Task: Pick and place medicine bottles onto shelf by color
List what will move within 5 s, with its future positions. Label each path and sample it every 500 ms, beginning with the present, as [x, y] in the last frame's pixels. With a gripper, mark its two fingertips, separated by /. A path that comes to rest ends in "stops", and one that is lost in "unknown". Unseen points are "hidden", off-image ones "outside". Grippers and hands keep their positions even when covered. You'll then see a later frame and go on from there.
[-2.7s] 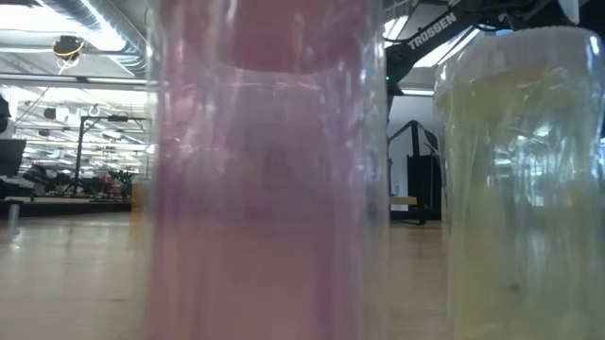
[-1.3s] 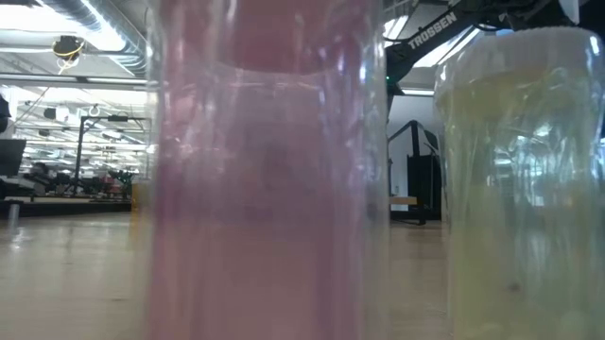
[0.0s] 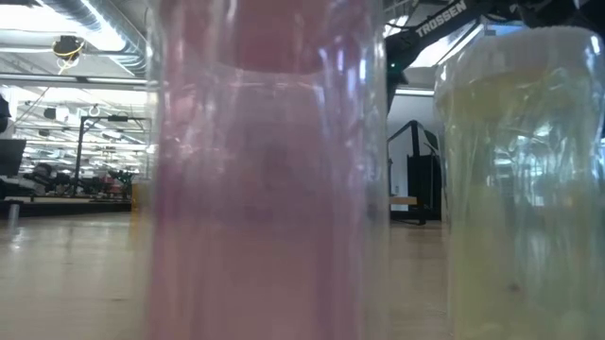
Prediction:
left gripper: outside outside outside [81, 69]/[109, 58] [43, 66]/[60, 51] [40, 61]/[47, 54] [27, 73]/[33, 68] [13, 112]/[18, 107] [4, 143]/[5, 139] [0, 160]/[0, 155] [0, 165]/[0, 161]

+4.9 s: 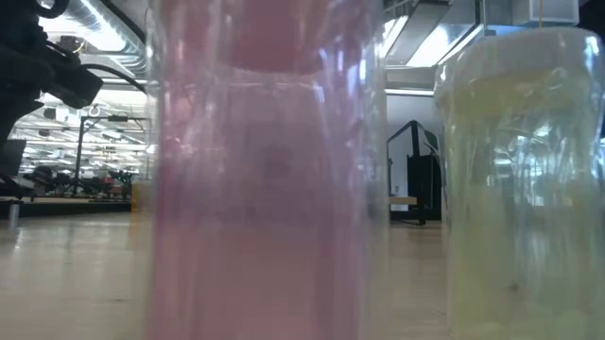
left gripper: [0, 165]/[0, 161] [0, 165]/[0, 161] [0, 159]/[0, 154] [69, 131]/[74, 126] [187, 120]/[192, 116] [238, 126]/[243, 124] [246, 146]/[251, 143] [246, 157]/[251, 153] [246, 158]/[252, 154] [249, 158]/[254, 154] [253, 148]/[259, 144]

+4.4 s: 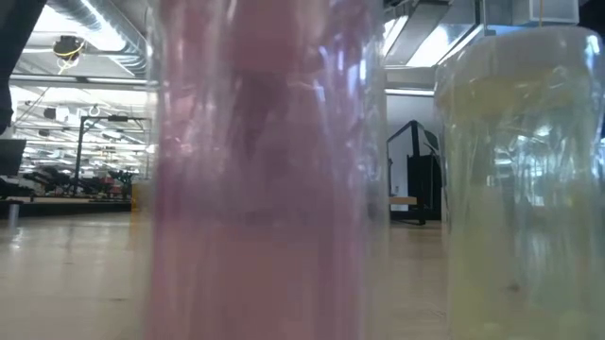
left gripper: [248, 160]/[253, 156] [252, 150]/[258, 146] [257, 140]/[263, 137] [261, 133]/[266, 130] [258, 136]/[265, 133] [263, 146]/[269, 143] [266, 159]/[272, 156] stops

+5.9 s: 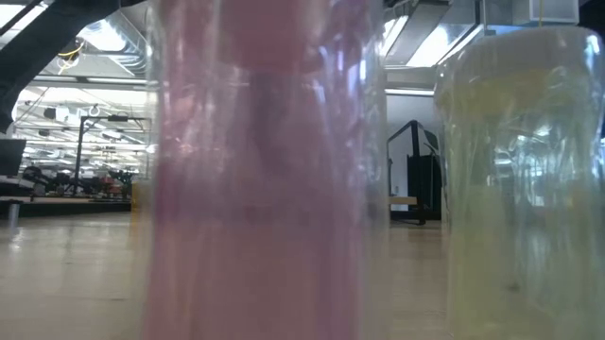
left gripper: [264, 164]/[270, 161] [263, 170]/[269, 167] [263, 170]/[269, 167] [261, 168]/[268, 164] [257, 160]/[265, 156] [253, 149]/[261, 145] [257, 156]/[267, 152] [259, 158]/[268, 154] [260, 159]/[270, 155] stops

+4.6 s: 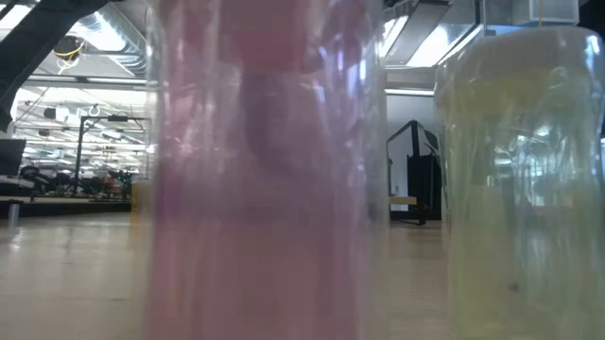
left gripper: [263, 162]/[272, 159] [263, 162]/[272, 159] [262, 161]/[271, 158] [251, 136]/[261, 132] [234, 76]/[244, 72] outside outside outside outside outside outside

